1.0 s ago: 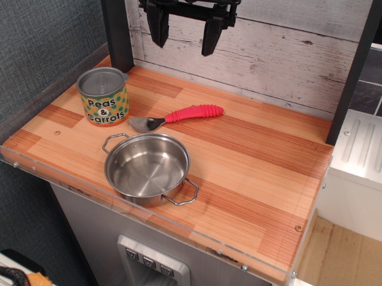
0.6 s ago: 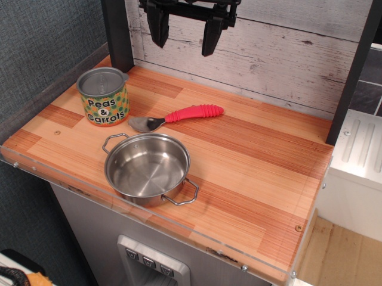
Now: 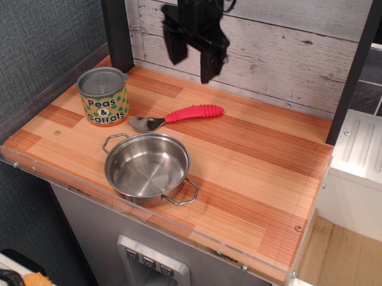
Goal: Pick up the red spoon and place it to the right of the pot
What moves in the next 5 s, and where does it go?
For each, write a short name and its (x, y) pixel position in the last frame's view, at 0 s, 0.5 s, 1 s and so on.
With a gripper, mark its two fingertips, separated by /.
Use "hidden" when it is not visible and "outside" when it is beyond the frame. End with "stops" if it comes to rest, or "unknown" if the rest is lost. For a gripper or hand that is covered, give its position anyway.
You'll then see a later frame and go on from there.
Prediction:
red-handled spoon: (175, 117) (175, 117) (175, 117) (175, 118) (171, 104) (192, 95) (217, 107) (250, 141) (267, 178) (272, 195) (268, 200)
black robot gripper: (177, 63)/(206, 83) (191, 83)/(210, 104) (194, 104)/(207, 126) (198, 110)/(207, 123) (195, 98)/(203, 109) (219, 91)/(228, 101) (239, 99)/(254, 110) (255, 118)/(279, 130) (258, 150)/(285, 155) (261, 167)/(288, 172) (255, 173)/(284, 178)

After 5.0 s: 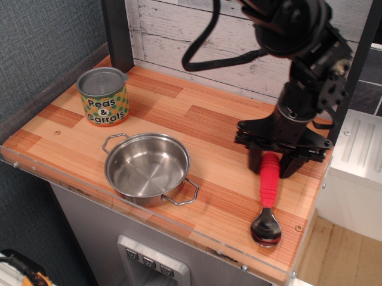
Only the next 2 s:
black robot gripper: (255, 173)/(284, 178) (235, 149)/(280, 161) (213, 99)/(258, 118) (137, 85)/(178, 101) (67, 77)/(108, 90)

